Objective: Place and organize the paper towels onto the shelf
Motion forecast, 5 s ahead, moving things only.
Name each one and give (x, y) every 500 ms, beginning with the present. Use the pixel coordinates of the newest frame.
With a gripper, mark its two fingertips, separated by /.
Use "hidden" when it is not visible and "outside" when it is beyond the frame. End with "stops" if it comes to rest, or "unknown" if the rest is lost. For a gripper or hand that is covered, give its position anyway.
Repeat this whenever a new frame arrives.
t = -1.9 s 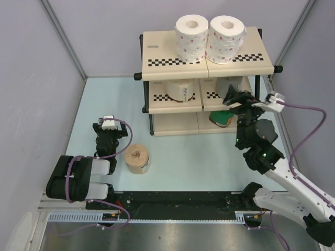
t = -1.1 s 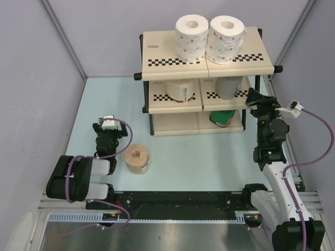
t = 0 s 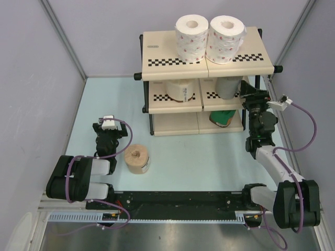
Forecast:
gray wrapped paper roll: (229, 86) (229, 86) (229, 86) (228, 85) (226, 85) (219, 86) (212, 89) (212, 89) (212, 88) stops
robot's right gripper: (244, 80)/(248, 88) (244, 72)/(249, 81) (243, 66)/(248, 75) (239, 63)/(244, 72) (234, 63)/(239, 72) (223, 67)/(229, 75) (216, 67)/(223, 75) (230, 69)/(237, 77) (222, 88)/(227, 92) (217, 94)/(222, 97) (216, 92)/(221, 95)

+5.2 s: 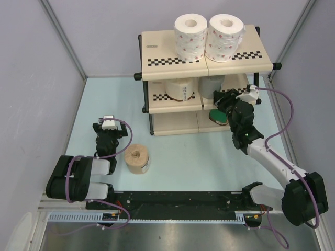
robot's left gripper: (105, 122)/(123, 121) (105, 122)/(123, 121) (105, 122)/(123, 121) (105, 122)/(123, 121) (99, 112)/(117, 108) (118, 114)/(128, 111) (146, 111)/(147, 111) (157, 92)/(157, 92) (159, 77)/(159, 77) (163, 74)/(163, 74) (168, 75)/(168, 75)
robot's right gripper: (216, 91)/(221, 94) (215, 94)/(222, 97) (213, 115)/(221, 117) (220, 123)/(230, 126) (220, 129)/(231, 132) (223, 131)/(233, 134) (225, 132)/(235, 136) (232, 132)/(242, 136) (239, 133)/(248, 137) stops

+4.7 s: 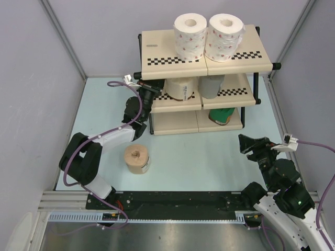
brown wrapped paper roll: (137, 159) (137, 159) (137, 159) (137, 159) (137, 159) (137, 159) (137, 159) (137, 159) (137, 159) (139, 158) (153, 149)
robot's left gripper: (165, 74)/(165, 74) (170, 75)/(170, 75) (171, 75)/(171, 75) (170, 77)/(171, 76) (161, 88)/(163, 87) (132, 110)/(138, 106) (120, 137)/(133, 128) (118, 157)/(131, 149) (123, 162)/(136, 154) (129, 159)/(136, 155) (142, 149)/(147, 146)
robot's right gripper: (240, 134)/(250, 138) (240, 136)/(250, 140) (241, 136)/(250, 141) (241, 136)/(250, 141) (241, 136)/(250, 141) (238, 136)/(249, 140) (234, 136)/(245, 141) stops

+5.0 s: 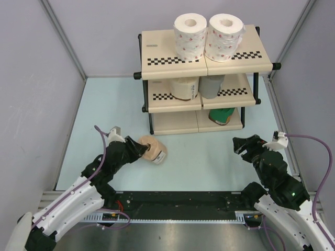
brown wrapped paper roll: (152, 150) (165, 133) (173, 124) (177, 122) (182, 120) (190, 117) stops
robot's left gripper: (141, 150)/(146, 147) (156, 133)/(160, 130) (163, 125)/(166, 122) (169, 126)/(171, 123) (170, 124)/(174, 118) (170, 125)/(175, 116) (167, 129)/(172, 121) (159, 138)/(166, 132) (158, 142)/(166, 137) stops
robot's right gripper: (234, 138)/(245, 143) (234, 138)/(245, 144) (234, 138)/(245, 144) (234, 139)/(245, 144) (235, 139)/(245, 144) (235, 140)/(245, 145) (231, 139)/(239, 143) (239, 132)/(239, 132) (236, 122)/(236, 122) (238, 115)/(238, 115) (237, 107)/(237, 107)

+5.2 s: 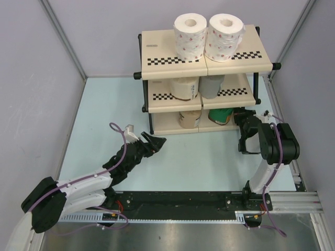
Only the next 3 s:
green wrapped paper roll: (221, 113) (211, 113) (208, 113) stops
robot's left gripper: (157, 143)/(165, 139) (156, 143)/(165, 139) (155, 144)/(163, 139) (148, 147)/(157, 142) (134, 153)/(145, 145) (125, 165)/(138, 155) (124, 162)/(135, 152)
robot's right gripper: (235, 105)/(235, 105) (223, 105)/(223, 105) (228, 104)/(228, 104) (236, 110)/(236, 111) (231, 132)/(242, 142) (229, 143)/(241, 152) (229, 144)/(241, 153)

